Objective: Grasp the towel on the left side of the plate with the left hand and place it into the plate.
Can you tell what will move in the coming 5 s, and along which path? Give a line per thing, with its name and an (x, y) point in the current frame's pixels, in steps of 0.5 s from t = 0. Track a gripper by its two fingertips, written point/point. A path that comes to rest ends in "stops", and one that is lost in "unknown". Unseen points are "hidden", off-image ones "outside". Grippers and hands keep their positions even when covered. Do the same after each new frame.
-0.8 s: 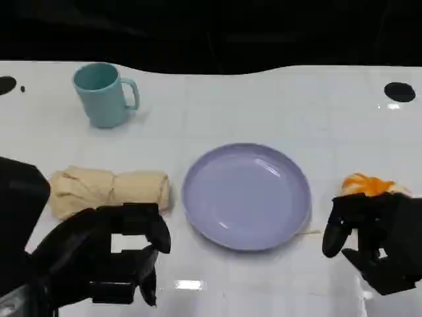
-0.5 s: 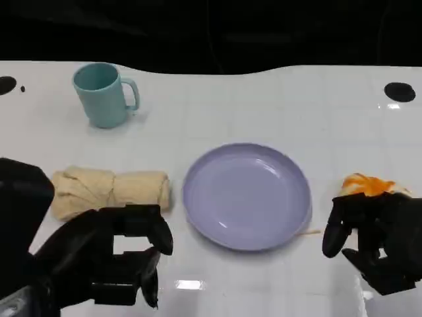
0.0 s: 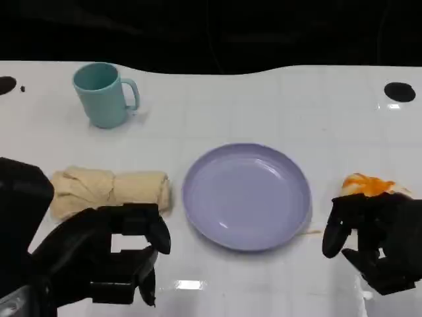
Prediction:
rolled beige towel: (109, 193) (109, 193) (109, 193) (109, 193) (109, 193) (108, 188) (107, 188) (157, 149) (200, 170) (235, 185) (235, 179)
left gripper: (154, 249)/(166, 252) (152, 236)/(176, 219) (140, 224)/(156, 176) (128, 213)/(139, 146) (117, 210)/(134, 166) (119, 201)/(127, 168) (113, 201)/(123, 170) (158, 170)/(168, 131) (200, 188)/(216, 153) (234, 204)/(258, 165) (236, 205)/(266, 147)
right gripper: (343, 251)/(328, 255) (341, 252)/(326, 256) (337, 251)/(322, 256) (334, 251)/(319, 255) (332, 252)/(318, 256) (332, 254)/(318, 259) (334, 254)/(319, 259) (334, 254)/(319, 260) (330, 258)/(315, 263) stops

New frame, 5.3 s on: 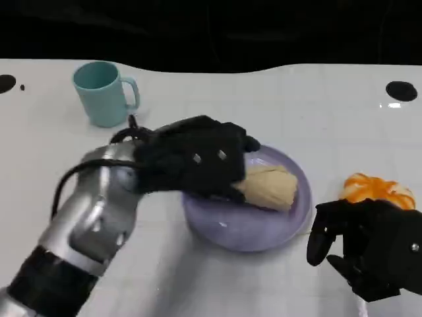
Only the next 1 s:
left gripper: (242, 198)/(258, 146) (210, 190)/(231, 172) (152, 230)/(172, 232)

